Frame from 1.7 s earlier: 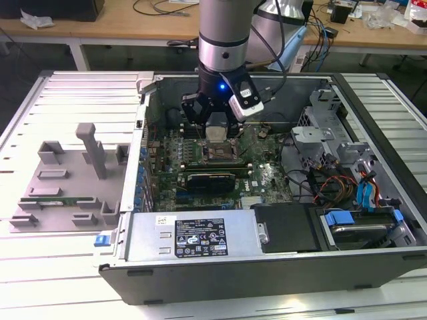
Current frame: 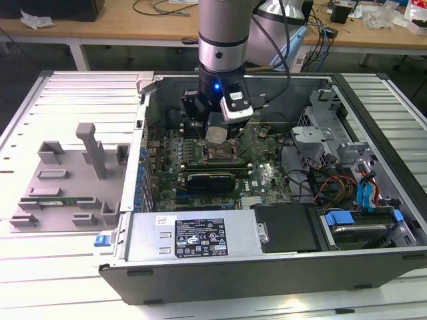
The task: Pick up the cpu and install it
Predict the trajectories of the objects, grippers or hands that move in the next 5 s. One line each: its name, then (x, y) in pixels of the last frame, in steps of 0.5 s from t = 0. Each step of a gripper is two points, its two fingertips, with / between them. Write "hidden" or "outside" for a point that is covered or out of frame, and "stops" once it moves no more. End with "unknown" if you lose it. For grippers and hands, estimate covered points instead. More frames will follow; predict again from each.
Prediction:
gripper: (227, 138)/(207, 135) (227, 140)/(208, 134) (227, 141)/(210, 134) (227, 143)/(211, 133) (227, 144)/(212, 133) (226, 145)/(213, 133) (225, 146)/(215, 133) (225, 147)/(216, 134) (224, 148)/(217, 134) stops

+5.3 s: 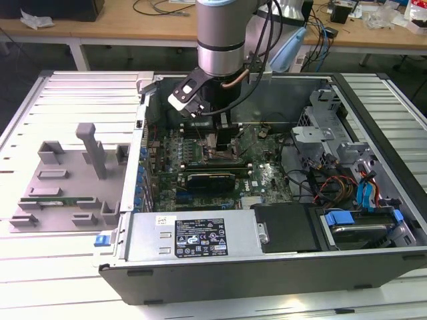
square silver CPU: (218, 141) (221, 141) (224, 142) (228, 142) (226, 143) (224, 144) (222, 145) (220, 146) stops
gripper: (221, 150)/(218, 136) (224, 151)/(221, 137) (229, 151)/(225, 137) (232, 152)/(228, 138) (229, 151)/(226, 137) (227, 154)/(224, 140) (225, 154)/(222, 141) (223, 155)/(220, 142) stops

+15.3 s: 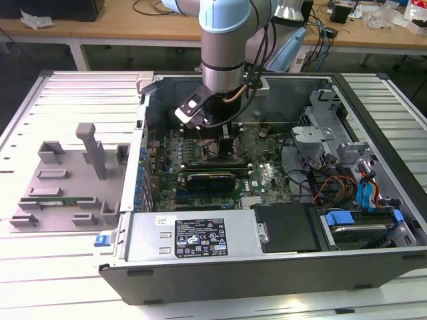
gripper: (223, 158)/(220, 145) (222, 158)/(220, 145) (223, 159)/(220, 143) (223, 156)/(220, 140) (222, 153)/(221, 143) (222, 148)/(221, 147) (220, 148)/(220, 148) (220, 149)/(220, 149) (220, 151)/(220, 150) (220, 151)/(220, 151) (220, 147)/(220, 147)

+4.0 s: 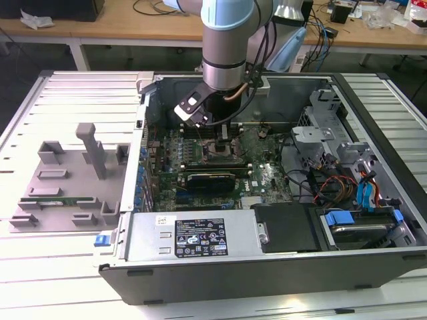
gripper: (220, 151)/(220, 150) (220, 151)/(220, 151) (220, 147)/(220, 147) (221, 141)/(221, 141) (221, 139)/(221, 139) (221, 139)/(221, 139) (221, 139)/(221, 139) (221, 136)/(221, 136) (222, 130)/(222, 130) (231, 130)/(230, 130) (248, 131)/(248, 131)

